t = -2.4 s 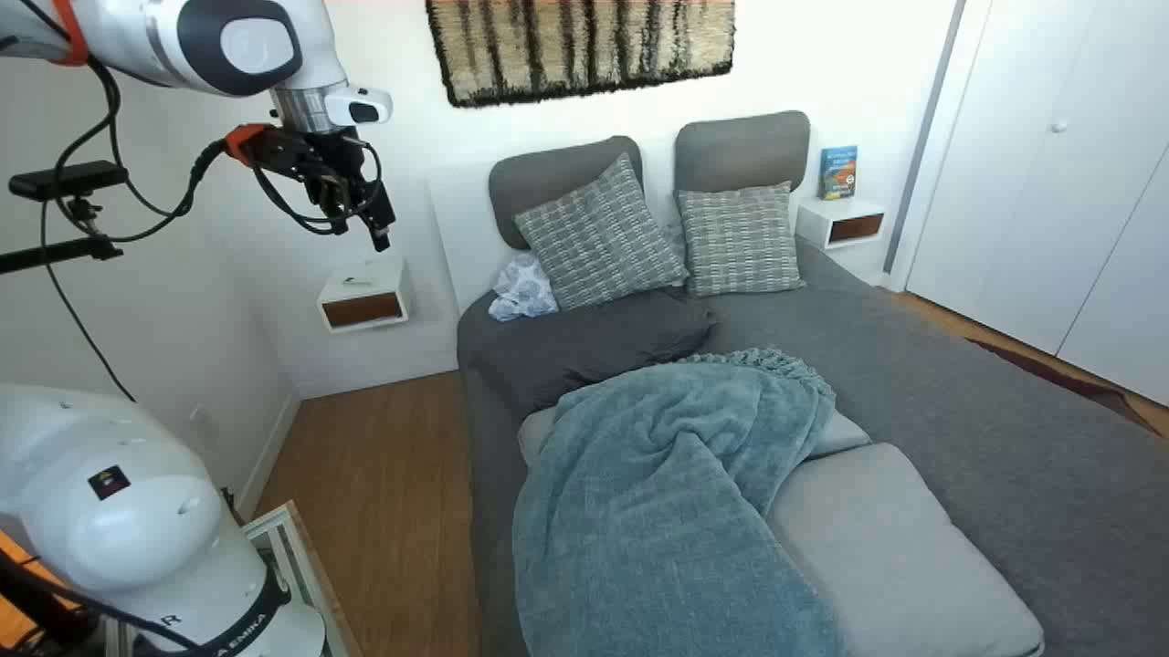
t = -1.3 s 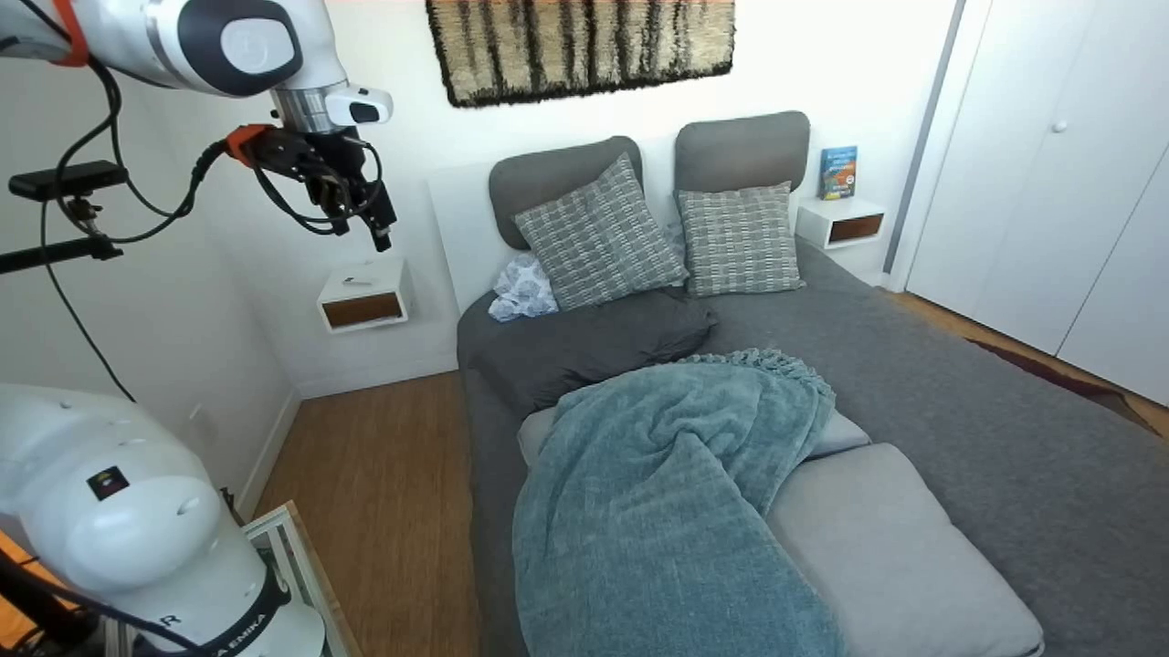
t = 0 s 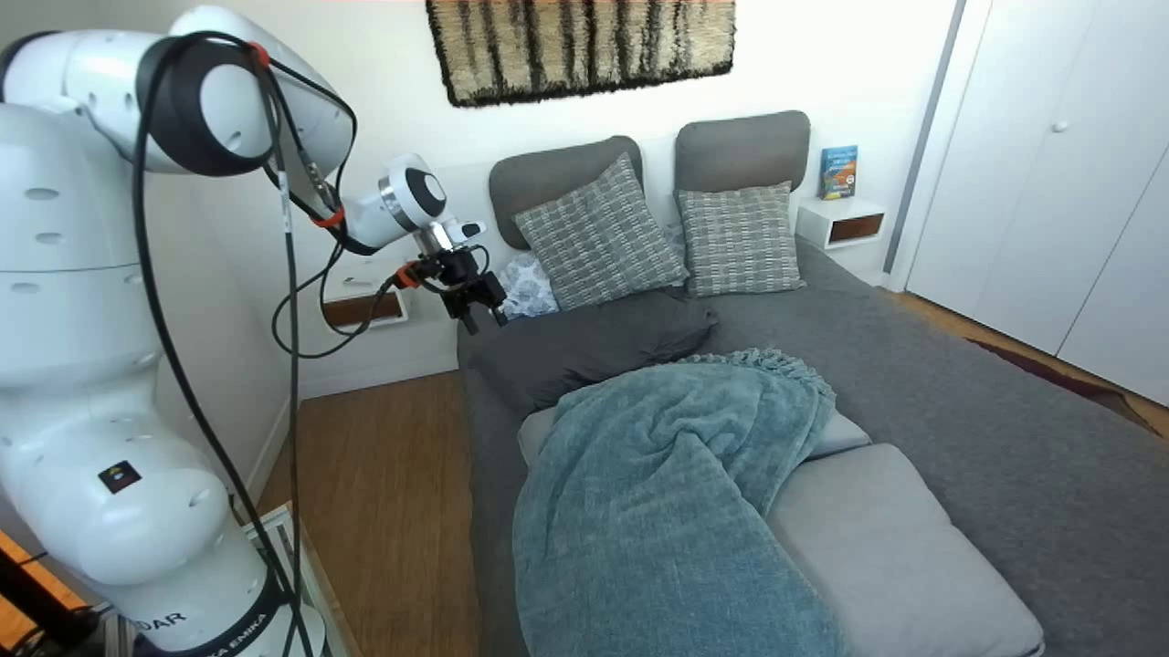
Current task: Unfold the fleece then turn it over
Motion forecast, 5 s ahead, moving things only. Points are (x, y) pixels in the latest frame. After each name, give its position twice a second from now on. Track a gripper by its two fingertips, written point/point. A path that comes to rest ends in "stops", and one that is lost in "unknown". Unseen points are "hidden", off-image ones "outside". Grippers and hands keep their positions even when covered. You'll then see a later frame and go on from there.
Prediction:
gripper: (504, 324)/(477, 332) (523, 342)/(497, 351) (530, 350)/(504, 359) (538, 387)/(513, 395) (556, 397)/(533, 408) (567, 396)/(547, 407) (573, 406)/(558, 417) (574, 409)/(564, 417) (575, 406)/(574, 407) (583, 379)/(582, 380) (585, 326)/(585, 327)

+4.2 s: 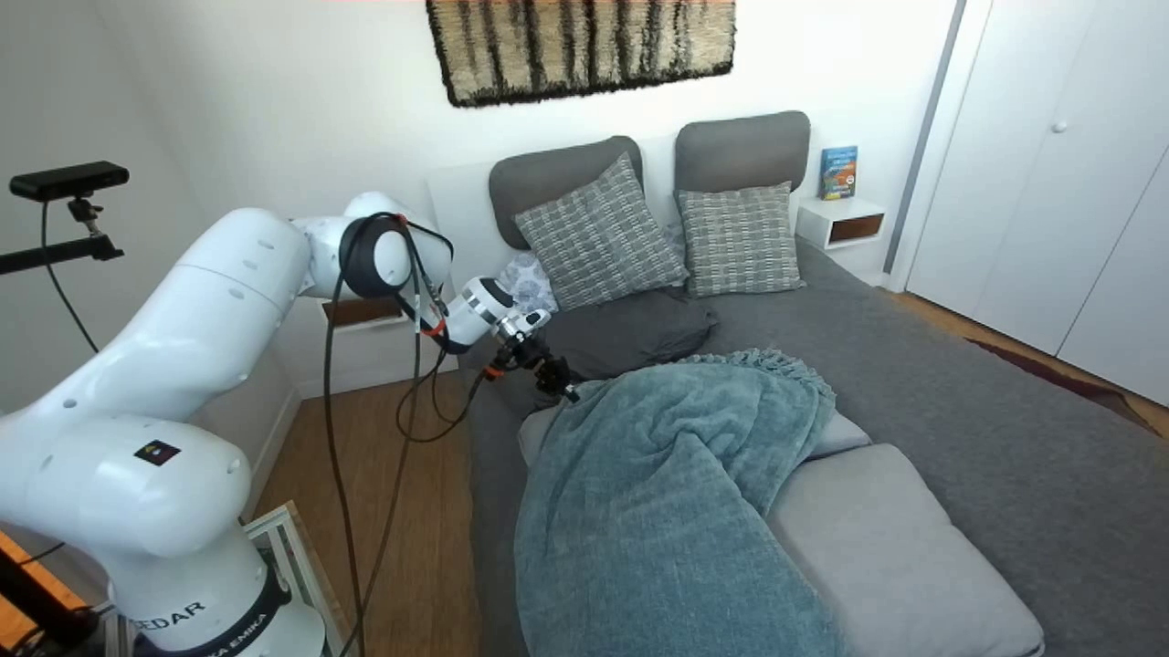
blue fleece blanket: (667, 509) (665, 501) (664, 492) (663, 489) (680, 474) (688, 434) (683, 398) (682, 397) (675, 413) (670, 433) (669, 453)
gripper: (576, 399)/(575, 400) (586, 362)/(585, 363) (574, 300)/(575, 301) (564, 287)/(565, 289) (609, 227)/(611, 228) (640, 89)/(644, 90) outside outside (605, 36)/(608, 35) (581, 90)/(585, 88) (577, 129)/(580, 127)

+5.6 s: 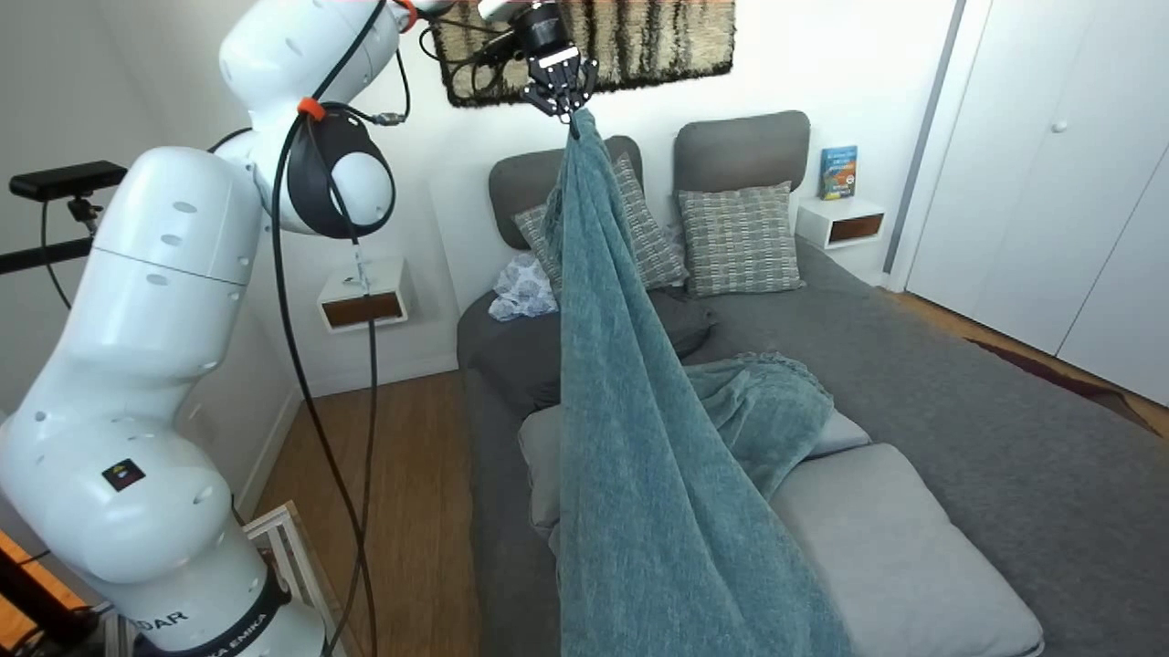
blue fleece blanket: (670, 460) (672, 472) (673, 480) (678, 485) (680, 489) (683, 500) (688, 509) (692, 513) (694, 516) stops
gripper: (581, 136)/(584, 135) (601, 188)/(604, 187) (641, 243)/(644, 243) (670, 284)/(674, 285) (672, 295)/(676, 295) (702, 333)/(706, 333) (778, 426)/(782, 427) (778, 423)/(783, 425) (788, 486)/(792, 488) (807, 627)/(811, 630) (840, 571)/(880, 585)

